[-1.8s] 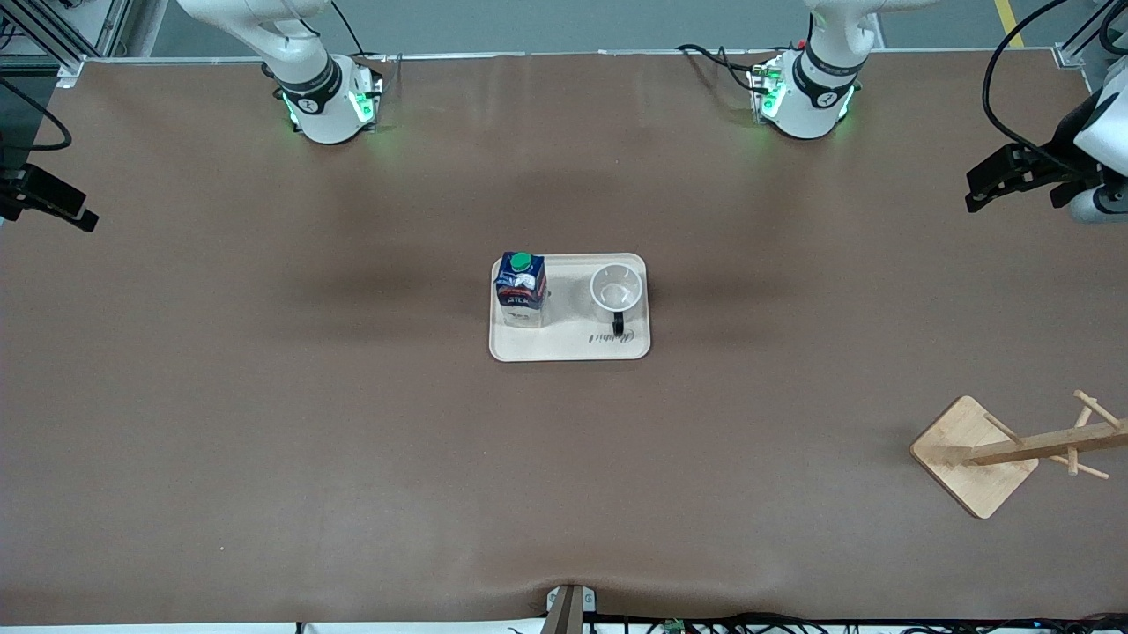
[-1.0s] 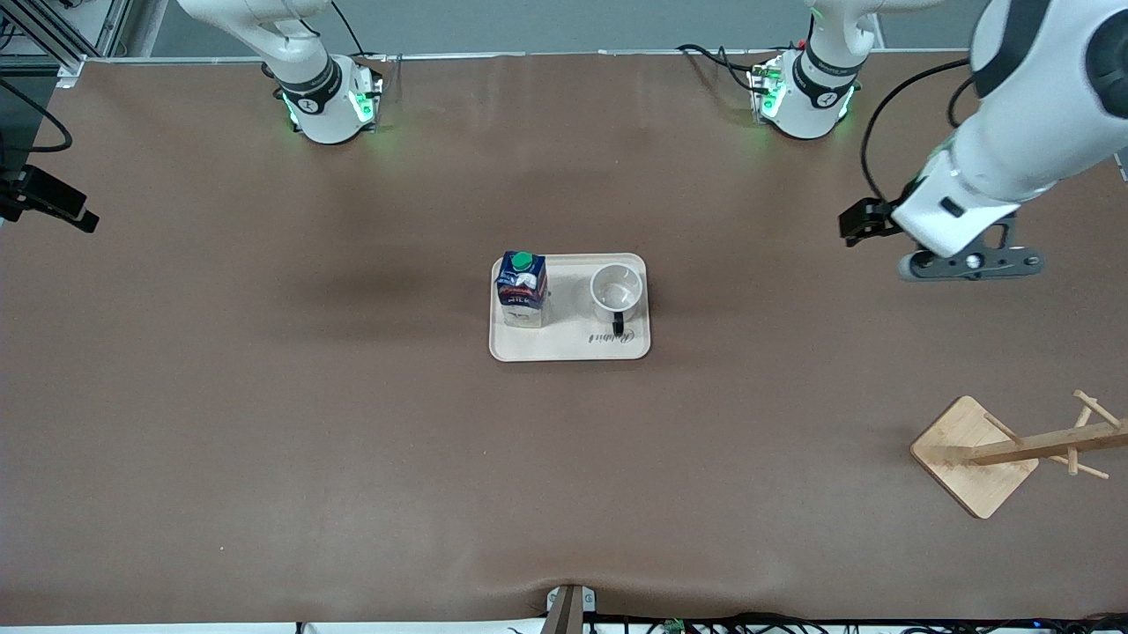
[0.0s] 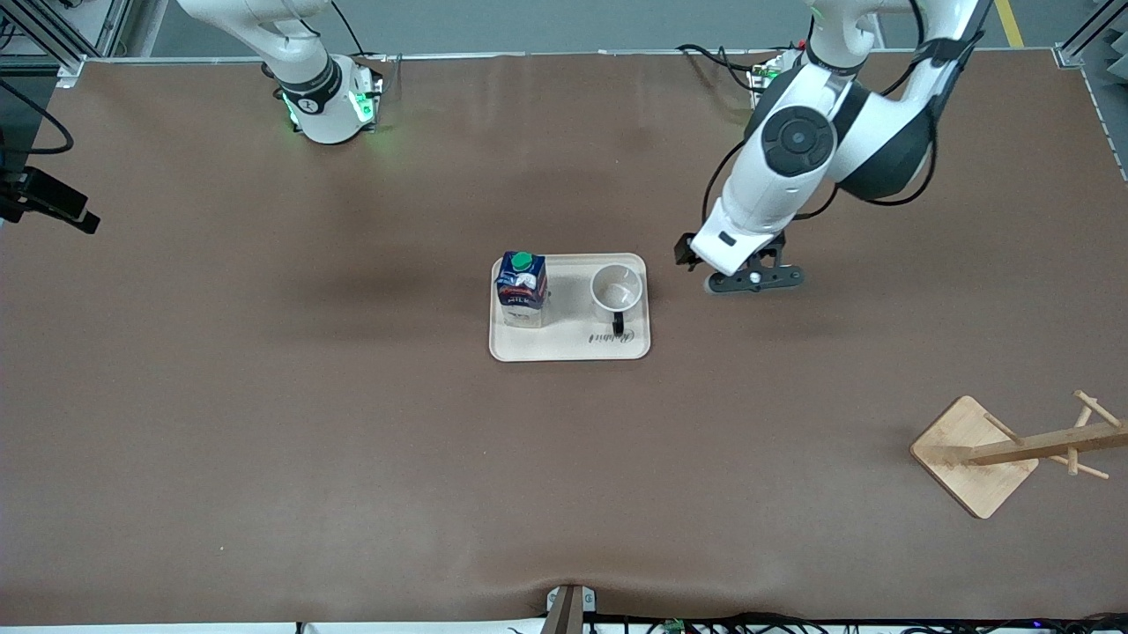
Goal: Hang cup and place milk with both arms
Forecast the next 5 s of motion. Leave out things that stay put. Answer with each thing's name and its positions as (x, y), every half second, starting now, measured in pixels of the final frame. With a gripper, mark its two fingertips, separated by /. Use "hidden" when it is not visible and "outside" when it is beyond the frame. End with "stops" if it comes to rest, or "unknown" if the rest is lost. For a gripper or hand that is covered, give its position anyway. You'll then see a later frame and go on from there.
blue and white milk carton: (520, 289) (520, 289) (520, 289) (520, 289) (520, 289) (520, 289) (520, 289) (520, 289) (519, 291) (480, 294) (365, 299)
white smiley mug with black handle: (617, 292) (617, 292) (617, 292) (621, 299) (666, 307) (772, 314) (880, 319) (960, 321) (1001, 330) (1028, 342) (1047, 352)
robot's left gripper: (688, 266)/(742, 261) (637, 274)/(682, 270) (625, 290)/(652, 287) (629, 302)/(631, 301) (686, 308)/(689, 308) (798, 313)/(801, 313) (925, 324)/(928, 324) (1002, 327)/(1005, 328) (1053, 340)/(1057, 341) (1074, 349)/(1078, 350) (1098, 357)/(1102, 358)
robot's right gripper: (23, 216)/(93, 227) (29, 220)/(99, 230) (56, 244)/(123, 254) (58, 247)/(126, 257) (93, 250)/(156, 257) (263, 243)/(316, 259) (461, 230)/(510, 254) (493, 251)/(540, 274) (494, 252)/(541, 274) (503, 268)/(528, 283) (399, 267)/(425, 283)

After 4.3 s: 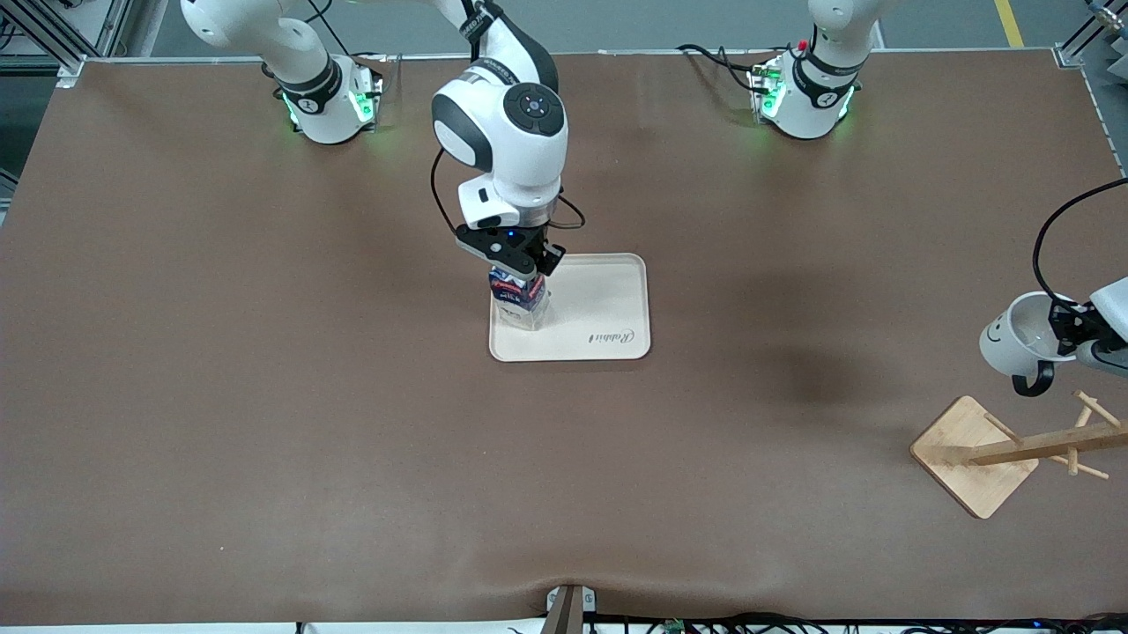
blue and white milk carton: (518, 292) (403, 297) (288, 302) (225, 305) (228, 307) (234, 305) (248, 292) stops
white smiley mug with black handle: (1022, 338) (1041, 348) (1059, 359) (1066, 375) (1058, 399) (1052, 415) (1058, 401) stops
robot's left gripper: (1064, 349)/(1067, 350) (1094, 353)/(1097, 354) (1110, 367)/(1114, 369) (1108, 376)/(1115, 378) (1079, 375)/outside (1062, 330)/outside (1052, 277)/outside (1023, 253)/(1109, 251) (973, 209)/(1052, 201) (963, 193)/(1037, 185) (977, 200)/(1051, 190)
robot's right gripper: (503, 261)/(533, 277) (453, 273)/(479, 291) (271, 282)/(300, 295) (139, 297)/(166, 306) (181, 301)/(205, 308) (184, 296)/(212, 302) (144, 283)/(201, 292) (101, 277)/(170, 288) (78, 256)/(150, 261) (21, 229)/(102, 234) (40, 217)/(116, 220)

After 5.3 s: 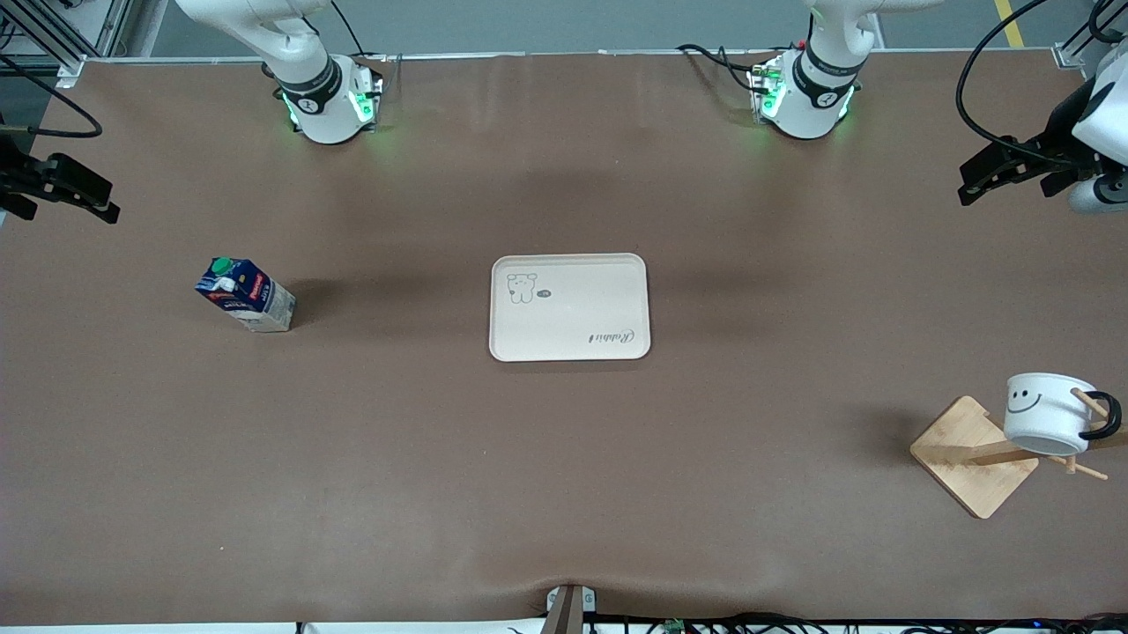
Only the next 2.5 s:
robot's right gripper: (37, 213)/(113, 216) (33, 208)/(110, 212) outside/(72, 205) outside/(69, 204) outside/(54, 203) outside/(62, 203)

